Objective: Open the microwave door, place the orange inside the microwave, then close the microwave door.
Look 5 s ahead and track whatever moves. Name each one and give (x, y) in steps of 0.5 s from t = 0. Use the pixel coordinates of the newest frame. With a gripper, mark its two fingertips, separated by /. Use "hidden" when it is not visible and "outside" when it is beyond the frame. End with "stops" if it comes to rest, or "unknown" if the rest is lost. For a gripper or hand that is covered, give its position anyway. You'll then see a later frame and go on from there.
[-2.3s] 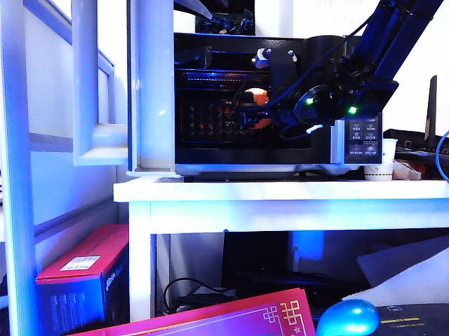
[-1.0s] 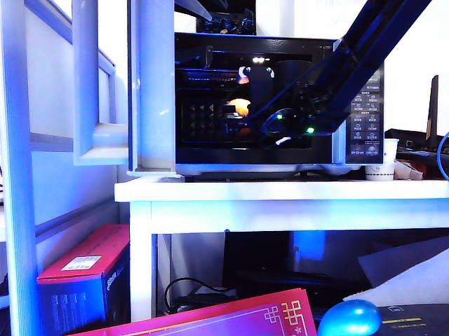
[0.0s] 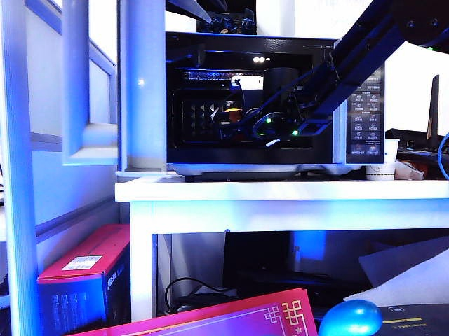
black microwave door: (138, 85) (135, 85) (135, 85) (131, 85) (128, 85) (125, 85) (124, 85) (121, 85) (114, 85) stops

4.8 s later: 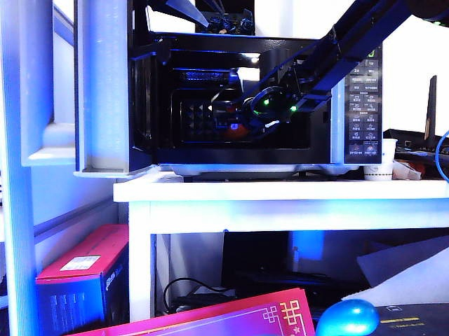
orange: (235, 123) (231, 132) (234, 132) (235, 126) (233, 132) (232, 132) (235, 132) (236, 132) (238, 130) (235, 132) (241, 131)
right gripper: (220, 127)/(252, 123) (218, 142)/(247, 131) (219, 142)/(250, 130) (219, 133)/(251, 124) (217, 141)/(250, 137) (216, 141)/(249, 138) (219, 142)/(252, 139) (220, 142)/(253, 139) (222, 139)/(255, 134) (223, 145)/(252, 132) (227, 143)/(258, 131)

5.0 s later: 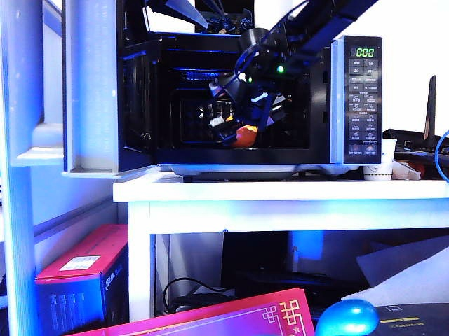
orange: (241, 132) (245, 126) (241, 130) (234, 132) (229, 132) stops
black microwave door: (105, 85) (105, 85) (101, 85) (100, 85) (103, 85) (103, 85) (98, 85) (93, 85) (96, 85) (100, 85) (101, 85)
right gripper: (227, 144)/(257, 131) (233, 142)/(262, 125) (227, 145)/(258, 132) (218, 144)/(251, 141) (213, 143)/(246, 146) (221, 145)/(255, 144) (228, 147)/(261, 142) (265, 155)/(301, 141) (289, 98)/(325, 84) (313, 41)/(349, 27) outside

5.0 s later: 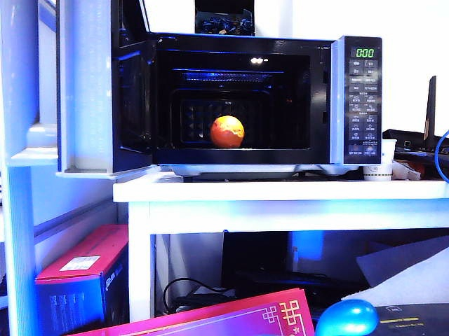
black microwave door: (101, 85) (101, 85) (121, 85) (209, 85) (213, 85) (214, 85) (215, 85) (238, 86) (245, 92) stops
left gripper: outside outside outside outside (304, 3)/(307, 1) (305, 4)/(309, 2) (305, 4)/(309, 2) (263, 14)/(268, 9) (269, 21)/(274, 16) (294, 27)/(299, 22) (309, 37)/(315, 32)

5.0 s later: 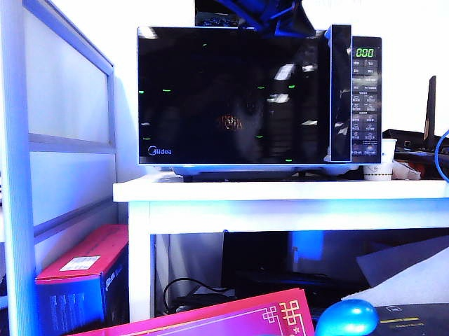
left gripper: (309, 37)/(316, 33) (309, 51)/(315, 46) (304, 61)/(311, 55) (280, 25)/(289, 20) outside outside outside outside outside (41, 154)/(44, 149) (42, 183)/(46, 174)

